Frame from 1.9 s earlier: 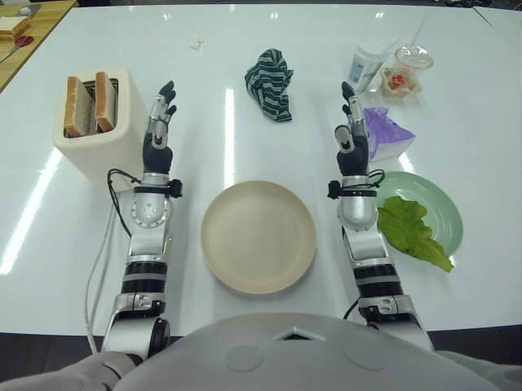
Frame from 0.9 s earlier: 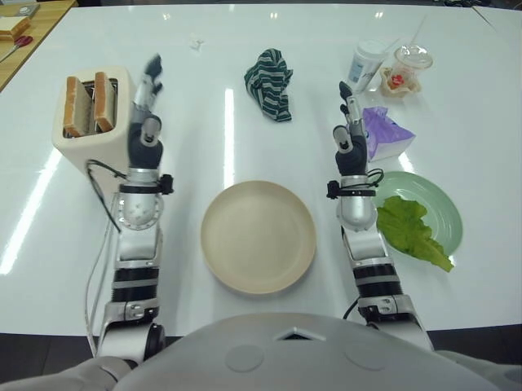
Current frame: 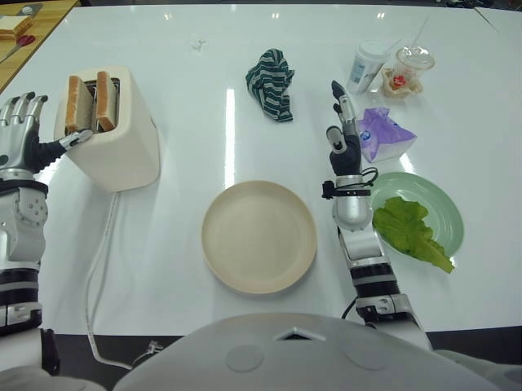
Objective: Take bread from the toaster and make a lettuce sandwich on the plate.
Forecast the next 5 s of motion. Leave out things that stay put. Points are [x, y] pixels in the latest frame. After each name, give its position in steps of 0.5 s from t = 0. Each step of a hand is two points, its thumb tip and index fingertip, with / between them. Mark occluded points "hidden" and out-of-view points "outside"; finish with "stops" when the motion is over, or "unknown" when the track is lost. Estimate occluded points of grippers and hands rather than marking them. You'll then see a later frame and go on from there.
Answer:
white bread slice: [83, 112] [83, 112] [83, 111] [83, 110] [76, 101] [68, 92] [55, 79] [103, 68] [248, 198] [251, 215] [254, 231]
left robot hand: [91, 133]/[46, 98] [96, 129]/[50, 95] [97, 125]/[53, 92] [99, 122]/[57, 88] [82, 104]/[49, 77] [65, 85]/[40, 65] [46, 60]/[24, 45] [86, 42]/[51, 20] [247, 183]/[245, 152] [225, 162]/[234, 125] [202, 141]/[223, 98]
right robot hand: [332, 129]/[334, 82] [331, 129]/[332, 82] [331, 131]/[332, 84] [330, 132]/[332, 86] [330, 133]/[332, 87] [329, 133]/[331, 88] [328, 134]/[331, 89] [332, 132]/[334, 87] [376, 116]/[383, 62] [388, 149]/[394, 99] [400, 183]/[406, 136]

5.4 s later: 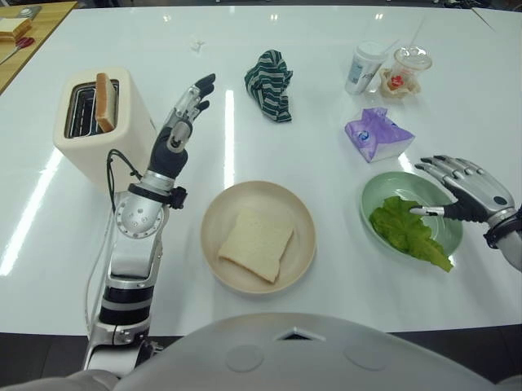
green lettuce leaf: [409, 231] [409, 231] [417, 223] [395, 200] [318, 203] [268, 234] [254, 244] stops
left robot hand: [184, 125]/[214, 77] [187, 128]/[213, 78] [187, 136]/[214, 97] [185, 137]/[211, 98] [183, 134]/[210, 93] [183, 130]/[210, 89] [184, 127]/[212, 85] [110, 76]/[55, 20] [113, 99]/[58, 55] [127, 121]/[83, 88] [116, 118]/[91, 97]
right robot hand: [410, 210]/[415, 166] [396, 219]/[399, 180] [407, 213]/[399, 193] [393, 194]/[388, 173] [317, 202]/[308, 184] [269, 237]/[251, 224] [258, 271]/[219, 230] [272, 246]/[231, 182] [275, 235]/[241, 167] [272, 232]/[245, 164] [271, 231]/[245, 164]

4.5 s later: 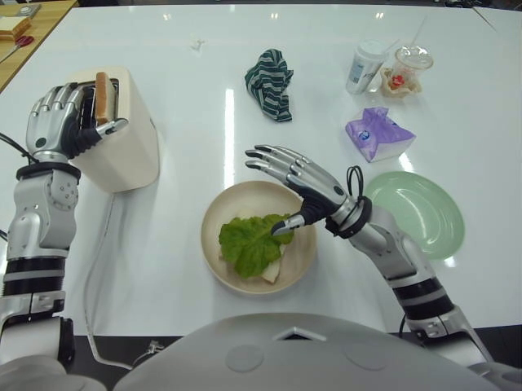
white bread slice: [256, 244] [256, 244] [256, 244] [256, 244] [256, 244] [256, 244] [256, 244] [256, 244] [254, 239] [253, 235] [251, 232]
white bread slice: [108, 107] [107, 105] [103, 96] [90, 80] [156, 100] [219, 160] [256, 226] [257, 232] [255, 228] [253, 225] [251, 222]
green lettuce leaf: [255, 242] [255, 242] [255, 242] [255, 242] [255, 242] [255, 242] [255, 243] [255, 243] [253, 239] [251, 235] [249, 232]
beige plate: [259, 237] [259, 237] [259, 237] [259, 237] [259, 237] [259, 237] [259, 237] [258, 236] [256, 233] [254, 229] [253, 226]
left robot hand: [127, 121]/[83, 88] [116, 118]/[91, 97] [107, 104]/[86, 89] [76, 65]/[56, 52] [131, 73]/[119, 61] [199, 130]/[194, 115] [250, 195]/[247, 179] [249, 205]/[246, 192] [220, 217]/[222, 203] [192, 229]/[198, 215] [172, 254]/[182, 242]
right robot hand: [272, 232]/[245, 164] [271, 231]/[245, 164] [271, 229]/[246, 163] [271, 226]/[247, 161] [309, 195]/[293, 125] [337, 174]/[327, 101] [348, 167]/[341, 93] [340, 172]/[334, 103] [330, 187]/[326, 139] [319, 201]/[318, 175] [315, 224]/[315, 216]

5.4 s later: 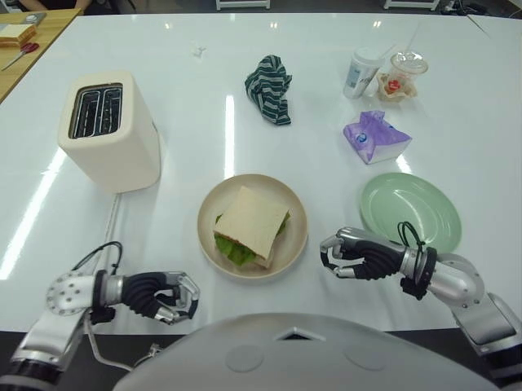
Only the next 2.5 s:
white bread slice: [251, 232] [256, 228] [258, 198] [260, 164] [262, 139] [263, 135]
white bread slice: [251, 222] [256, 218] [258, 187] [260, 154] [262, 130] [263, 126]
green lettuce leaf: [249, 232] [253, 228] [254, 197] [257, 163] [259, 137] [260, 134]
beige plate: [253, 226] [257, 222] [258, 192] [261, 160] [263, 135] [264, 131]
green striped cloth: [269, 89] [269, 89] [269, 89] [269, 86] [270, 79] [271, 77]
left robot hand: [183, 317]/[192, 314] [212, 284]/[219, 279] [220, 244]/[224, 237] [230, 203]/[233, 195] [231, 172]/[238, 152] [223, 161]/[233, 124]
right robot hand: [334, 270]/[325, 265] [321, 287]/[312, 280] [303, 251]/[297, 244] [291, 212]/[288, 204] [289, 181]/[291, 159] [291, 174]/[297, 132]

